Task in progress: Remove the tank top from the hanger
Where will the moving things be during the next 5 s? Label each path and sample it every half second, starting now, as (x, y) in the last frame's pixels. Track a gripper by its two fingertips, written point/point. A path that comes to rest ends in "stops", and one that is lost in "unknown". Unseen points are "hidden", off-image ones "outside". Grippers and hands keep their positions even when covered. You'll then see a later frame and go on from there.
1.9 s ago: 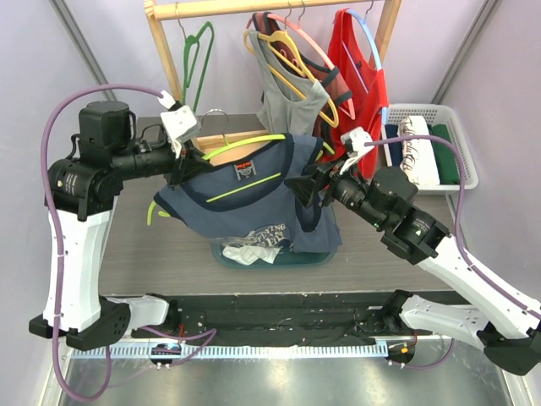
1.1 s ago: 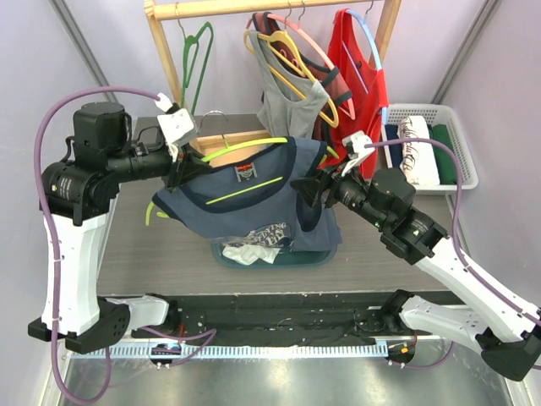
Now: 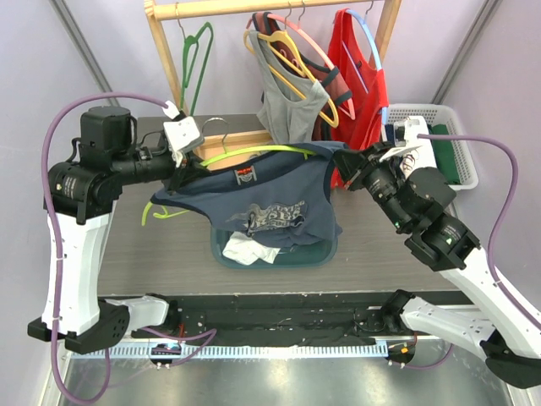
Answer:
navy tank top: (262, 196) (266, 198) (258, 210) (247, 220) (252, 223) (253, 223) (252, 223) (261, 226) (263, 224) (263, 220) (263, 218)
lime green hanger: (236, 173) (231, 173) (238, 166) (247, 151) (250, 174) (255, 177) (255, 178) (269, 181) (284, 181) (297, 176) (306, 177)
robot's left gripper: (208, 167)/(210, 171) (205, 167)/(207, 171) (208, 161)/(210, 165) (221, 143)/(222, 146) (228, 164)/(228, 168) (229, 165)/(230, 169) (230, 164)/(230, 169) (228, 152)/(237, 187) (196, 136)/(224, 160) (207, 148)/(232, 167) (219, 151)/(229, 159)
robot's right gripper: (334, 149)/(334, 149) (348, 153)/(348, 153) (333, 180)/(338, 180) (324, 172)/(347, 155) (322, 170)/(336, 139) (305, 188)/(312, 162) (303, 181)/(304, 176) (310, 184)/(311, 181) (333, 191)/(335, 188) (338, 186)/(340, 183) (340, 188)/(342, 185)

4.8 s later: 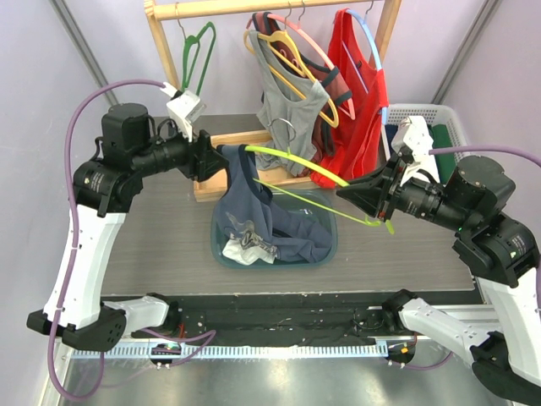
navy tank top: (264, 218) (263, 217) (263, 216) (262, 215) (265, 221) (267, 228) (269, 232) (268, 230) (267, 226) (267, 225) (271, 235)
lime green hanger: (303, 174) (312, 180) (320, 185) (329, 191) (337, 186) (344, 181) (348, 178) (349, 176) (352, 170) (375, 162) (386, 156)
robot's left gripper: (216, 150)/(229, 161) (225, 154)/(226, 154) (224, 147)/(224, 147) (207, 129)/(207, 129) (236, 137)/(237, 138) (223, 194)/(246, 207) (225, 186)/(250, 196) (237, 189)/(245, 192) (248, 185)/(248, 185) (268, 192)/(269, 192) (260, 223)/(266, 232)
robot's right gripper: (339, 188)/(342, 184) (340, 190)/(342, 187) (347, 196)/(349, 193) (370, 209)/(373, 206) (404, 199)/(408, 196) (389, 197)/(392, 194) (386, 201)/(389, 198) (389, 200)/(391, 197) (392, 198)/(395, 195) (415, 182)/(419, 180) (417, 180)/(421, 178)

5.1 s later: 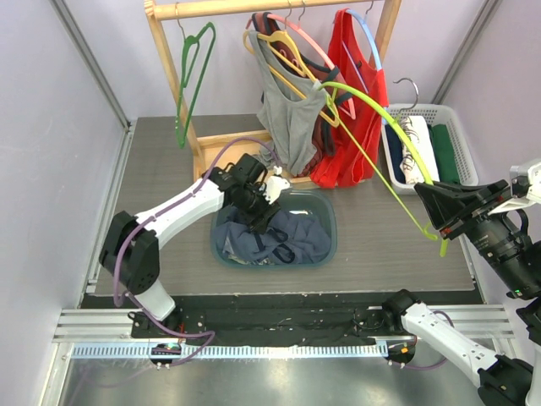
lime green hanger: (388, 155) (382, 153) (365, 148) (311, 116) (263, 83) (242, 67) (248, 64) (228, 67) (220, 69) stops
robot's left gripper: (258, 222)/(265, 232) (249, 222)/(263, 245) (249, 181)/(266, 208) (204, 148)/(230, 180) (138, 139)/(178, 167) (157, 148)/(191, 178) (156, 153)/(190, 183) (157, 155)/(191, 184) (160, 155)/(193, 185) (189, 180)/(217, 206) (219, 197)/(243, 217)
robot's right gripper: (417, 180)/(421, 178) (413, 181)/(417, 179) (406, 178)/(410, 176) (342, 131)/(345, 129) (279, 88)/(282, 86) (259, 74)/(262, 71) (256, 69)/(259, 67) (239, 75)/(242, 73) (226, 83)/(239, 76) (256, 98)/(286, 82) (310, 110)/(344, 96)

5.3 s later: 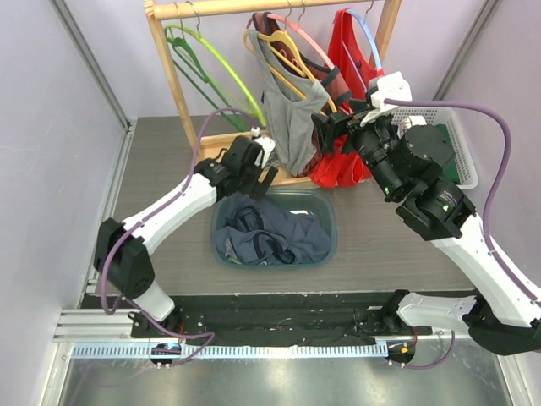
navy tank top: (269, 231) (269, 232) (270, 234) (271, 236) (271, 237) (271, 238) (271, 238) (271, 238) (272, 240) (273, 244) (273, 246)
dark green hanger: (201, 76) (199, 77) (196, 78) (187, 78) (189, 78) stops
robot's left gripper: (234, 176)/(259, 191) (230, 203)/(252, 216) (248, 211)/(250, 212) (271, 228)/(271, 228) (259, 219)/(264, 228) (240, 194)/(261, 217) (245, 189)/(267, 210) (246, 196)/(264, 212) (258, 209)/(259, 209) (260, 220)/(265, 226) (247, 210)/(265, 228)
robot's right gripper: (314, 114)/(349, 101) (314, 117)/(348, 103) (317, 119)/(343, 109) (322, 119)/(340, 111) (324, 118)/(343, 110) (320, 123)/(350, 111) (320, 131)/(349, 118) (327, 137)/(353, 124) (333, 139)/(354, 129) (331, 137)/(352, 128) (306, 111)/(337, 98)

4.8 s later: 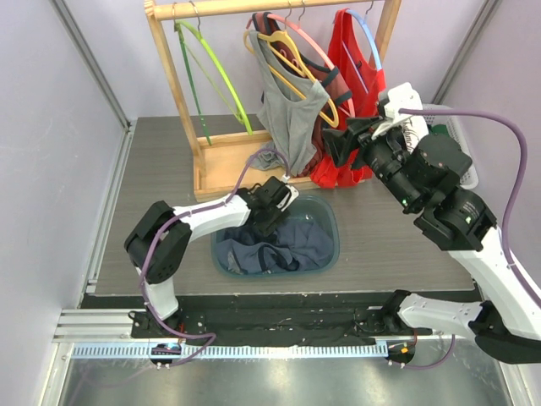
grey tank top: (287, 112) (287, 112) (287, 112) (287, 112) (285, 112) (285, 112) (287, 112) (287, 111) (285, 111) (278, 112) (273, 113)
yellow hanger: (292, 72) (292, 72) (292, 72) (292, 72) (290, 66) (290, 66) (292, 64) (292, 67) (288, 70) (278, 73) (270, 76)
robot's left gripper: (254, 216)/(266, 229) (243, 209)/(265, 229) (257, 197)/(274, 225) (226, 170)/(243, 208) (189, 145)/(215, 181) (198, 142)/(222, 177) (198, 142)/(224, 176) (203, 146)/(227, 179) (204, 146)/(228, 179) (200, 136)/(230, 162) (165, 110)/(201, 122)
robot's right gripper: (324, 130)/(347, 119) (291, 94)/(325, 79) (299, 60)/(328, 50) (290, 67)/(312, 58) (283, 82)/(300, 76) (274, 81)/(298, 71) (287, 73)/(312, 64) (293, 68)/(317, 59) (297, 72)/(319, 64) (293, 82)/(295, 81) (281, 79)/(282, 78)

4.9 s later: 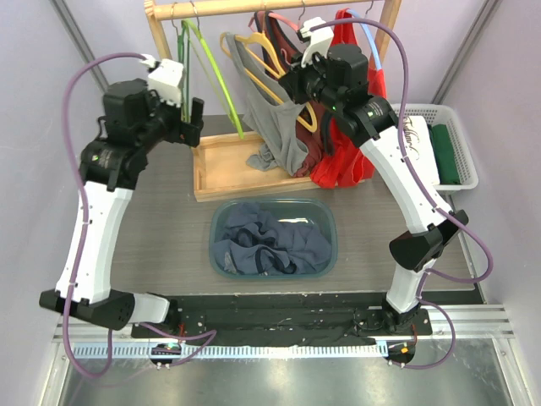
grey tank top: (272, 113) (275, 114) (277, 115) (283, 113) (294, 107) (300, 134) (304, 144) (309, 145) (308, 155) (304, 176) (295, 202)
yellow hanger: (270, 75) (275, 78) (280, 80) (290, 79) (306, 68) (320, 83) (333, 86) (346, 81) (340, 90) (323, 113) (303, 153)
robot's left gripper: (166, 110)/(202, 122) (176, 116)/(207, 122) (187, 117)/(212, 131) (186, 122)/(212, 134) (190, 122)/(214, 134) (191, 123)/(215, 135) (194, 127)/(217, 138) (195, 128)/(217, 139) (197, 127)/(219, 137) (188, 118)/(214, 133) (197, 120)/(218, 144)
robot's right gripper: (281, 80)/(282, 80) (290, 59)/(291, 58) (294, 75)/(296, 74) (305, 93)/(307, 92) (347, 75)/(349, 73) (367, 121)/(369, 119) (381, 92)/(383, 90) (396, 119)/(397, 117) (410, 121)/(412, 119) (350, 138)/(351, 136) (333, 166)/(334, 164)

